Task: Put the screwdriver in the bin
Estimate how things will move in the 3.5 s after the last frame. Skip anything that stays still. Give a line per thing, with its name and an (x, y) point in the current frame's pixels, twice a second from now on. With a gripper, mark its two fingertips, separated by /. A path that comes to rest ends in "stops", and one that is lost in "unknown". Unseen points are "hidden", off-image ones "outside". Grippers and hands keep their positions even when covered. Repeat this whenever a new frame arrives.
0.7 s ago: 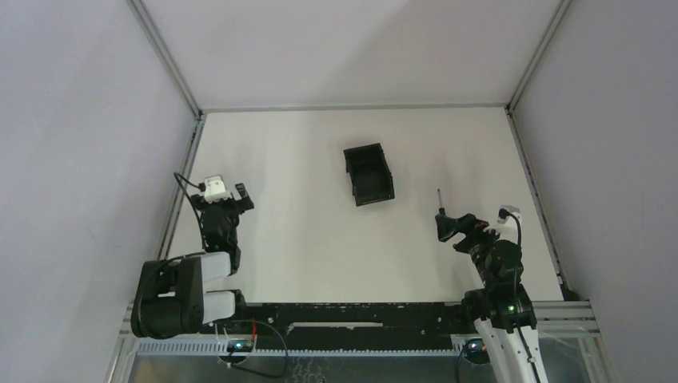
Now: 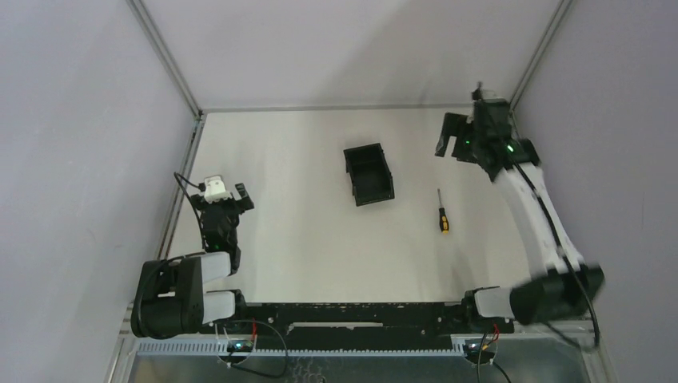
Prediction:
black and yellow screwdriver: (442, 214) (441, 213) (445, 195) (445, 166) (382, 159) (374, 168) (369, 178) (371, 180)
right gripper: (439, 154)/(457, 158) (437, 195)/(448, 196) (441, 197)/(449, 197) (443, 169)/(450, 169) (378, 157)/(385, 155) (369, 167)/(376, 164) (364, 177)/(370, 174) (369, 170)/(385, 163)

